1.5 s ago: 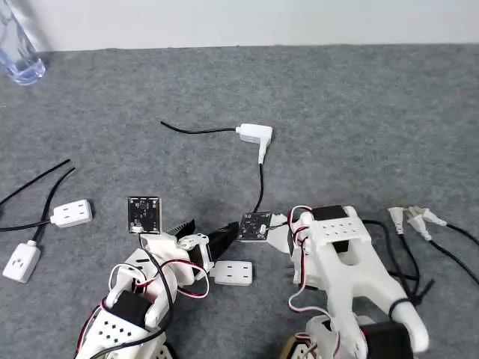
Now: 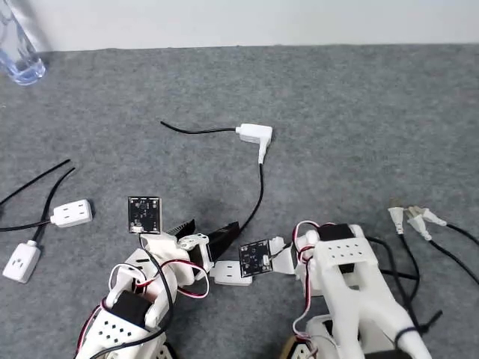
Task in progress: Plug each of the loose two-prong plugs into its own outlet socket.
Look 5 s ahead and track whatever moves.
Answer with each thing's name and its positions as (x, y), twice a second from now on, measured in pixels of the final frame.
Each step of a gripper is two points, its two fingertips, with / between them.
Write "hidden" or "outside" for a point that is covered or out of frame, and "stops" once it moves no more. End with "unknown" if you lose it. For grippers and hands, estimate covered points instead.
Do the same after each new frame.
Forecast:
white two-prong plug with cord: (320, 269) hidden hidden hidden hidden hidden (273, 258) hidden hidden hidden hidden
left gripper: (194, 221)/(238, 223) (194, 221)/(238, 223) (194, 221)/(238, 223) (194, 221)/(238, 224) (200, 224)/(244, 230) (207, 227)/(250, 236) (212, 228)/(254, 240) (211, 226)/(253, 239) (211, 223)/(251, 237) (210, 222)/(250, 235) (198, 222)/(239, 231)
right gripper: (321, 277)/(320, 262) (318, 274)/(317, 259) (315, 271)/(314, 256) (311, 268)/(311, 253) (297, 267)/(299, 252) (282, 266)/(286, 251) (270, 265)/(275, 250) (267, 263)/(273, 248) (264, 261)/(272, 247) stops

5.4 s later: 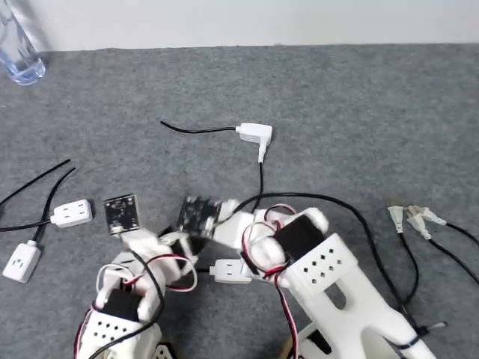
white two-prong plug with cord: hidden (253, 267) (249, 266) (249, 266) (244, 269) (243, 270) (243, 269) stops
left gripper: (171, 227)/(211, 230) (147, 231)/(189, 221) (147, 231)/(189, 221) (147, 231)/(189, 221) (147, 231)/(189, 220) (147, 231)/(189, 220) (147, 231)/(189, 220) (147, 229)/(189, 218) (142, 220)/(185, 213) (121, 230)/(165, 233) (135, 236)/(171, 261)
right gripper: (257, 270)/(261, 255) (255, 274)/(253, 260) (251, 274)/(249, 259) (251, 274)/(249, 259) (247, 277)/(244, 262) (245, 278)/(242, 261) (244, 279)/(242, 258) (249, 276)/(249, 253) (280, 256)/(295, 235) (341, 212)/(370, 205) (385, 185)/(421, 190)

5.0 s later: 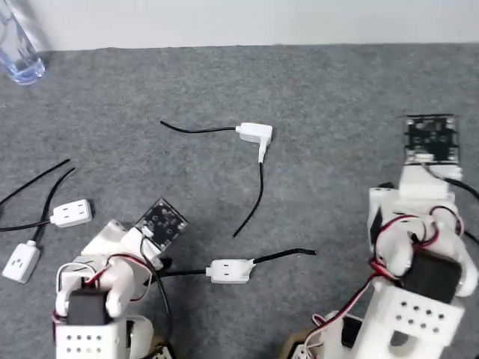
white outlet socket with cord: (229, 271) (229, 271) (229, 271) (230, 265) (233, 248) (218, 207) (177, 128) (208, 137) (224, 156) stops
white two-prong plug with cord: (244, 266) (244, 266) (244, 266) (246, 260) (251, 243) (236, 200) (192, 120) (223, 128) (243, 161) stops
left gripper: (135, 236)/(171, 261) (201, 239)/(201, 292) (216, 250)/(215, 294) (227, 250)/(225, 287) (231, 236)/(230, 264) (214, 198)/(218, 219) (165, 126)/(184, 139) (197, 130)/(215, 146) (204, 143)/(226, 164) (184, 168)/(212, 201) (100, 204)/(119, 242)
right gripper: (385, 185)/(421, 190) (395, 215)/(424, 225) (391, 213)/(420, 221) (388, 212)/(417, 218) (388, 212)/(417, 218) (388, 211)/(416, 218) (385, 209)/(414, 215) (381, 210)/(409, 216) (376, 210)/(405, 213) (373, 212)/(402, 214) (372, 212)/(401, 214)

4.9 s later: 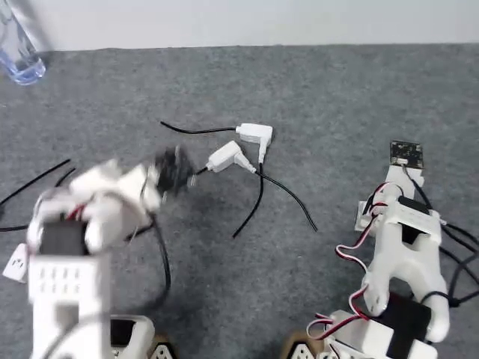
white outlet socket with cord: (72, 213) (72, 213) (72, 213) (72, 213) (72, 214) (76, 212) (123, 225) (170, 244) (201, 260) (231, 276) (231, 276)
left gripper: (111, 199)/(131, 237) (57, 223)/(72, 263) (60, 212)/(73, 250) (63, 201)/(74, 236) (67, 199)/(76, 228) (74, 201)/(80, 225) (120, 214)/(123, 239) (168, 232)/(167, 258) (198, 248)/(197, 274) (228, 263)/(226, 289) (178, 241)/(197, 260)
right gripper: (372, 212)/(401, 214) (370, 211)/(399, 213) (367, 211)/(396, 212) (364, 212)/(393, 211) stops

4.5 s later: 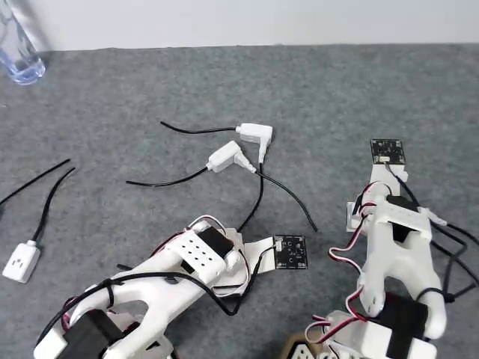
left gripper: (228, 263)/(226, 289) (178, 241)/(197, 260) (129, 218)/(169, 231) (79, 196)/(140, 202) (86, 201)/(143, 203) (92, 205)/(148, 205) (97, 206)/(152, 207) (98, 206)/(153, 207) (101, 206)/(155, 208) stops
right gripper: (362, 212)/(391, 211) (363, 212)/(392, 210) (363, 211)/(392, 210) (364, 210)/(393, 209) (356, 213)/(387, 210) (371, 236)/(402, 233) (379, 240)/(409, 236) (384, 220)/(412, 214) (387, 216)/(409, 212) (388, 217)/(404, 212) (384, 217)/(398, 208)

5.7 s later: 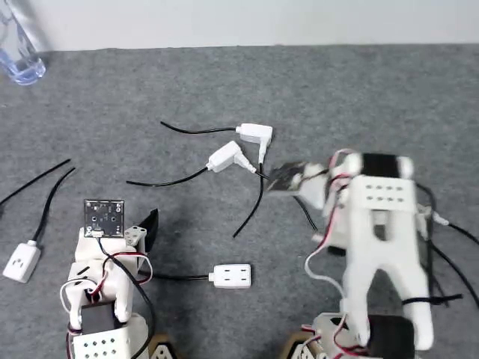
white two-prong plug with cord: (338, 236) hidden hidden hidden hidden hidden (314, 256) (315, 257) (315, 256) stops
left gripper: (103, 206)/(157, 209) (107, 206)/(161, 209) (112, 207)/(164, 213) (112, 207)/(164, 213) (112, 207)/(164, 213) (113, 207)/(164, 214) (113, 207)/(165, 214) (113, 207)/(165, 214) (113, 207)/(165, 214) (117, 209)/(167, 216) (132, 215)/(178, 225)
right gripper: (335, 244)/(341, 228) (310, 257)/(311, 242) (313, 275)/(311, 260) (313, 269)/(311, 253) (314, 266)/(312, 251) (315, 265)/(313, 249) (315, 263)/(314, 248) (316, 264)/(314, 249) (315, 264)/(314, 248) stops

